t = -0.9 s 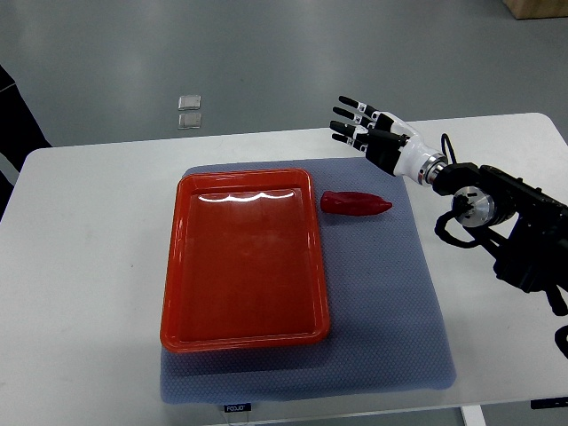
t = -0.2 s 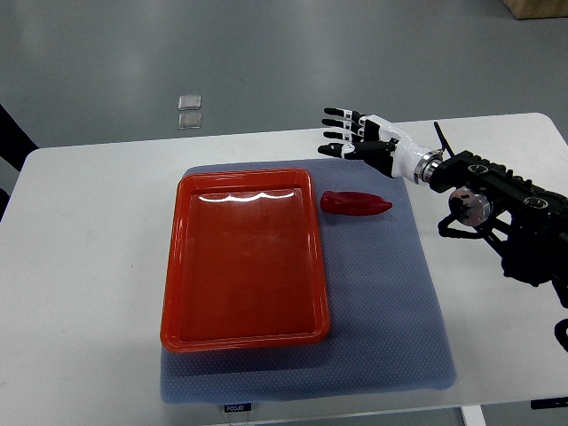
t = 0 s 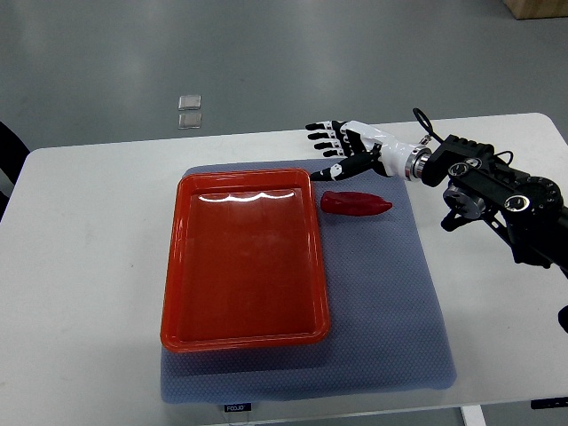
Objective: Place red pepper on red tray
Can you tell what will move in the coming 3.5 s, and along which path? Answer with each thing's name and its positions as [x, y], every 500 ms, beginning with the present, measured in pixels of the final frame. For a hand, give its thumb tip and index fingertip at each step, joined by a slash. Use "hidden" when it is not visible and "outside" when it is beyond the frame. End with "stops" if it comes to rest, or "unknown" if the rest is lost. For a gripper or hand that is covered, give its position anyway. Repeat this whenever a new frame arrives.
red pepper: [354, 203] [354, 203] [353, 203] [352, 201] [334, 188] [261, 194] [234, 243] [229, 239]
black and white robot hand: [311, 177]/[307, 127] [345, 217]/[315, 171] [355, 219]/[327, 180] [359, 209]/[341, 188] [343, 195]/[325, 176] [274, 200]/[250, 179] [255, 245]/[212, 204] [275, 182]/[261, 126]

